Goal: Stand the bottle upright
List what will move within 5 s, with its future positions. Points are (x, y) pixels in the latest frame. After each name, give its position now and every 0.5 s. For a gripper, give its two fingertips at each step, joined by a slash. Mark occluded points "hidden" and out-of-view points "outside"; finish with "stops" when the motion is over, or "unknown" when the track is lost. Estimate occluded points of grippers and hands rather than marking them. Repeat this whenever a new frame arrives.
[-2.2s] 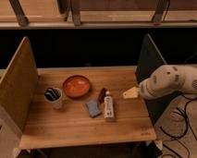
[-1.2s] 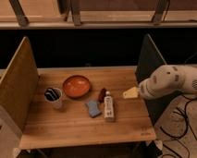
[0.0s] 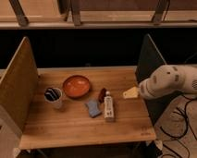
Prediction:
robot's right gripper: (146, 94)/(124, 98) (146, 94)/(124, 98) (146, 94)/(124, 98) (146, 94)/(124, 98) (136, 92)/(115, 98) (125, 90)/(106, 97) (129, 90)/(109, 92) (128, 91)/(107, 89) (127, 90)/(107, 88) (122, 89)/(102, 88) (118, 90)/(99, 90)

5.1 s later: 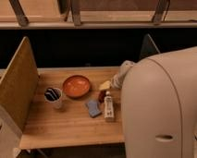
white labelled plastic bottle: (109, 107) (109, 107) (109, 107) (109, 107) (109, 107) (108, 107) (108, 105) (107, 102) (109, 99) (110, 96) (111, 95)
robot's right gripper: (118, 91)/(99, 90) (119, 93)/(101, 92) (119, 93)/(101, 92) (115, 94)/(98, 93) (114, 97)/(97, 96) (110, 99)/(99, 97) (105, 96)/(103, 95) (104, 90)/(103, 90) (106, 84)/(105, 84) (107, 81)/(106, 82) (107, 81)/(106, 81)

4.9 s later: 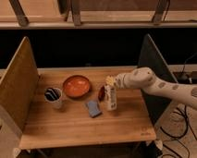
white labelled plastic bottle: (111, 95) (112, 95) (108, 92) (106, 90) (106, 91) (105, 91) (104, 91) (104, 93) (104, 94) (105, 95) (105, 97)
robot's right gripper: (107, 81)/(106, 81) (106, 82)/(106, 82) (102, 79)/(101, 80) (99, 78)/(98, 79) (100, 79)/(99, 80) (99, 80)/(98, 81) (97, 81)/(97, 81) (99, 83)/(98, 84) (101, 83)/(100, 84) (102, 86)/(101, 87) (101, 88)/(101, 89)

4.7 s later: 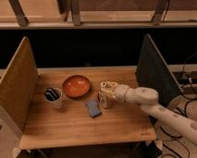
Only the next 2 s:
robot's right gripper: (101, 86)/(101, 87) (102, 88)/(100, 89) (102, 87)/(99, 90) (106, 82)/(96, 95) (107, 81)/(96, 97)

